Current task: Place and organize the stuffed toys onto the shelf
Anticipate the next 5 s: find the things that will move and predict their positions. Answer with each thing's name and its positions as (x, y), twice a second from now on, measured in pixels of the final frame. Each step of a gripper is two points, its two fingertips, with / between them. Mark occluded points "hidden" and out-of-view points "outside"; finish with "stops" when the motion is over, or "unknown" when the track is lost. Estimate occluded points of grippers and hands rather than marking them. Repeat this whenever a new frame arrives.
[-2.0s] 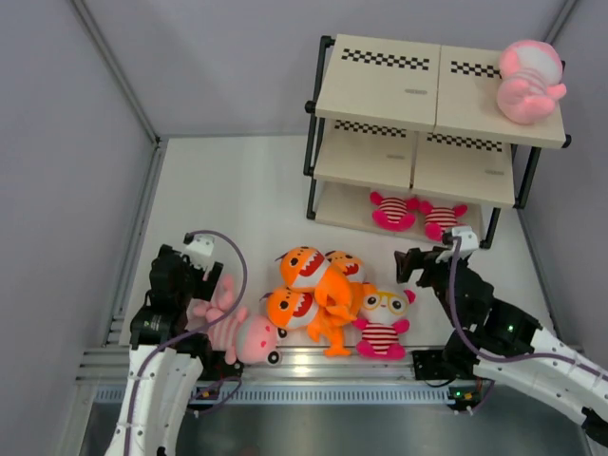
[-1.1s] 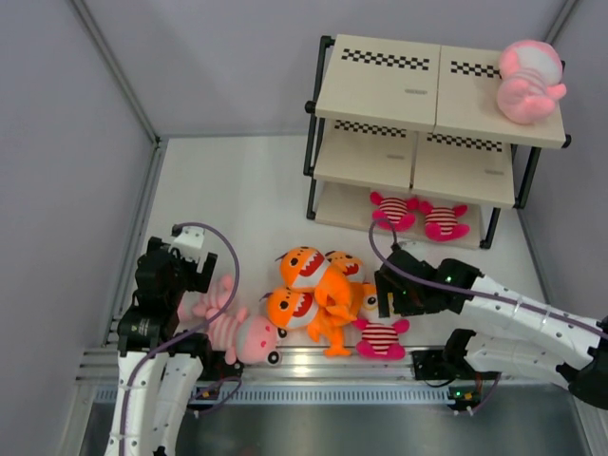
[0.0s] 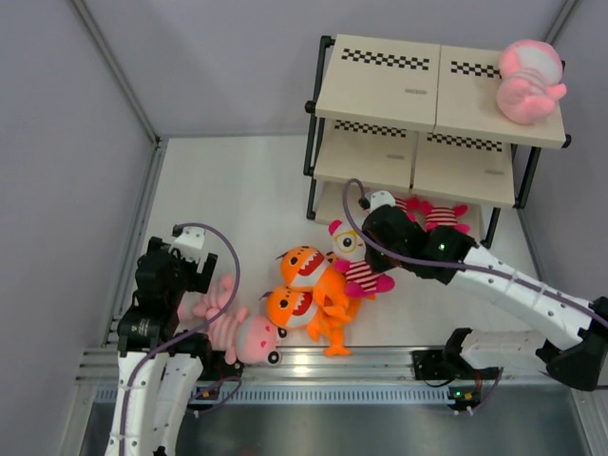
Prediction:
magenta striped plush with yellow glasses: (358, 259) (342, 233) (333, 216) (330, 213) (318, 227) (322, 224) (325, 224) (324, 219) (331, 224) (339, 202) (343, 191)
robot's left gripper: (167, 255)/(204, 265) (191, 246)/(222, 265) (271, 208)/(287, 241) (302, 203)/(314, 238) (309, 222)/(309, 222) (311, 216)/(311, 216) (315, 211)/(315, 211) (314, 209)/(316, 212) (234, 187)/(264, 212) (203, 197)/(237, 216) (206, 198)/(240, 218)
robot's right gripper: (368, 256)/(369, 256) (349, 232)/(350, 232) (343, 216)/(343, 215) (334, 212)/(335, 212) (325, 215)/(347, 204) (347, 260)/(359, 225) (323, 267)/(338, 229) (328, 237)/(329, 235) (335, 245)/(335, 243) (334, 218)/(335, 217) (344, 208)/(345, 207)

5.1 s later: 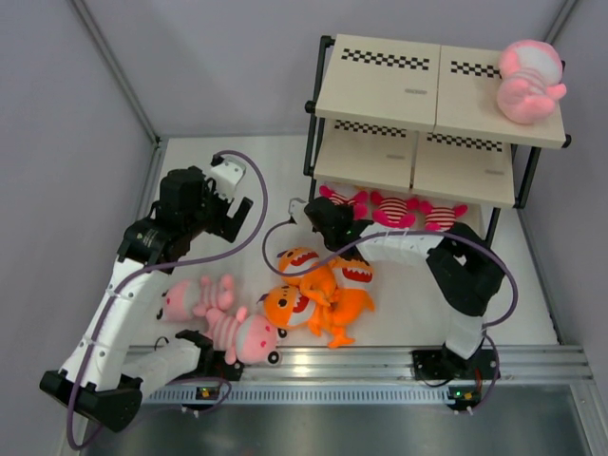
orange shark plush: (351, 288) (351, 288) (351, 288) (350, 288) (348, 287) (350, 272) (376, 223) (422, 178) (457, 171) (461, 169) (462, 169)
robot's left gripper: (206, 198)/(240, 218) (206, 199)/(239, 219) (208, 199)/(240, 220) (205, 213)/(237, 235) (196, 227)/(228, 248) stops
robot's right gripper: (345, 207)/(345, 206) (345, 215)/(347, 200) (342, 215)/(349, 193) (345, 247)/(371, 227) (354, 299)/(378, 300) (359, 297)/(359, 297) (382, 232)/(384, 232) (436, 183)/(437, 183) (462, 177)/(471, 175) (449, 176)/(482, 171) (454, 189)/(485, 193)

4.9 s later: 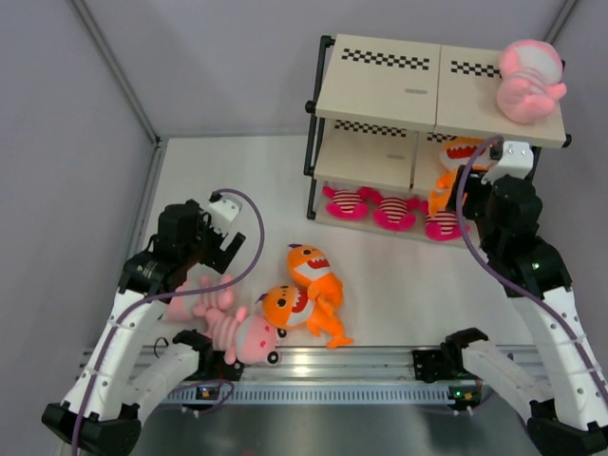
orange shark plush: (462, 169) (462, 167) (469, 160) (478, 156) stops
orange shark plush: (315, 275) (315, 275) (315, 275) (315, 275) (315, 275) (315, 275) (312, 275) (312, 243) (354, 190) (400, 161) (410, 151)
robot's left gripper: (199, 229)/(230, 250) (199, 229)/(230, 250) (199, 229)/(230, 250) (200, 229)/(230, 251) (199, 242)/(228, 264) (179, 265)/(210, 281) (158, 268)/(194, 277) (158, 262)/(195, 274) (152, 256)/(190, 269) stops
robot's right gripper: (456, 184)/(489, 187) (447, 199)/(462, 204) (466, 190)/(467, 191) (466, 177)/(479, 185) (463, 170)/(491, 180) (356, 254)/(378, 247) (322, 292)/(338, 288) (328, 266)/(329, 266) (368, 206)/(369, 206) (412, 186)/(413, 186) (412, 165)/(422, 166)

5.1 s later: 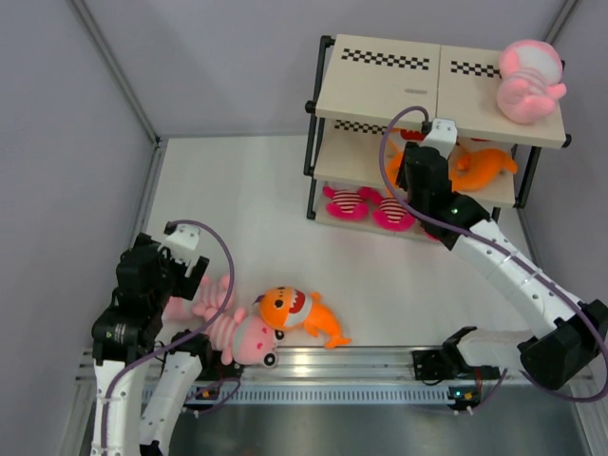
orange shark plush: (300, 313) (300, 313) (300, 313) (300, 313) (305, 277) (322, 193) (349, 161) (349, 150) (348, 145) stops
robot's left gripper: (152, 256)/(190, 271) (153, 258)/(191, 272) (154, 261)/(191, 275) (159, 268)/(195, 283) stops
robot's right gripper: (409, 164)/(424, 166) (406, 164)/(437, 167) (316, 278)/(332, 256) (314, 321)/(320, 311) (316, 283)/(317, 282) (342, 208)/(343, 207) (362, 183)/(363, 183) (351, 160)/(359, 162) (338, 148)/(360, 154) (340, 161)/(357, 166) (350, 161)/(351, 161)

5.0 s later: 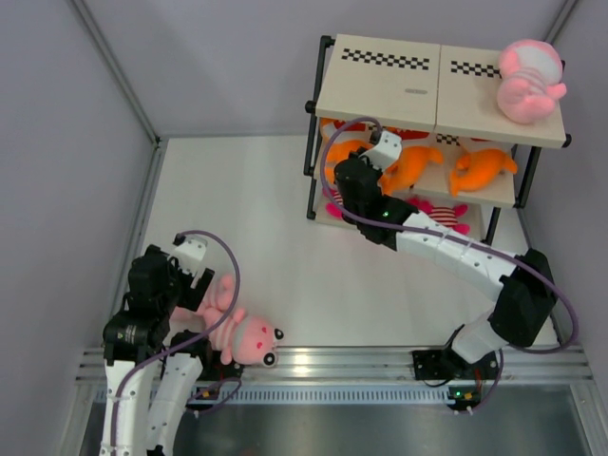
light pink striped frog plush: (196, 298) (196, 298) (196, 298) (196, 298) (196, 298) (199, 291) (212, 280) (230, 274) (237, 272) (250, 237) (297, 168)
robot's left gripper: (159, 270)/(195, 284) (158, 270)/(194, 285) (158, 270)/(194, 285) (178, 275)/(207, 298) (218, 287)/(230, 316) (221, 292)/(224, 297) (241, 244)/(242, 245) (252, 270)/(252, 271) (253, 271)/(253, 273) (240, 248)/(253, 287) (191, 228)/(222, 260)
robot's right gripper: (350, 161)/(351, 161) (362, 163)/(362, 163) (347, 150)/(360, 158) (320, 161)/(353, 161) (283, 239)/(307, 218) (286, 249)/(308, 227) (290, 259)/(307, 229) (272, 280)/(275, 242) (262, 291)/(261, 256) (267, 259)/(267, 256) (329, 139)/(331, 136)

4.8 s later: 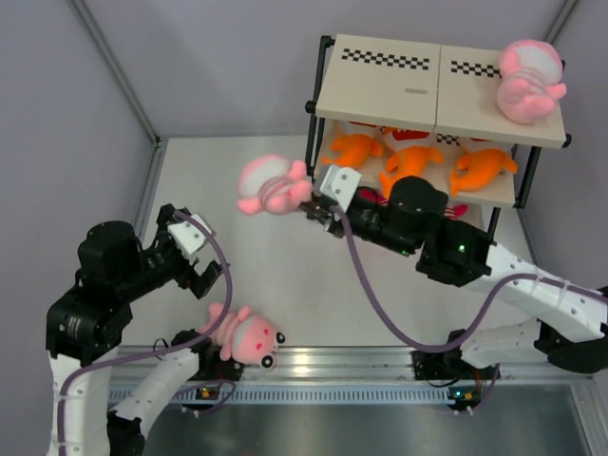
light pink striped frog plush: (273, 185) (334, 142) (396, 98) (439, 68) (432, 73) stops
light pink striped frog plush: (241, 335) (241, 335) (241, 335) (241, 335) (241, 335) (241, 334) (240, 330) (239, 258) (234, 232) (233, 226) (231, 222)
robot's left gripper: (201, 228)/(229, 263) (192, 231)/(223, 263) (193, 232)/(223, 264) (193, 232)/(223, 264) (202, 247)/(229, 277) (249, 289)/(251, 322) (255, 325)/(251, 342) (258, 262)/(258, 263) (232, 214)/(233, 214) stops
robot's right gripper: (295, 198)/(296, 195) (400, 72)/(403, 71) (436, 92)/(438, 91) (429, 107)/(463, 90) (432, 113)/(482, 82) (396, 150)/(432, 113) (384, 160)/(417, 126) (342, 195)/(366, 158) (256, 292)/(251, 254) (238, 279)/(231, 254) (233, 252)/(233, 251)

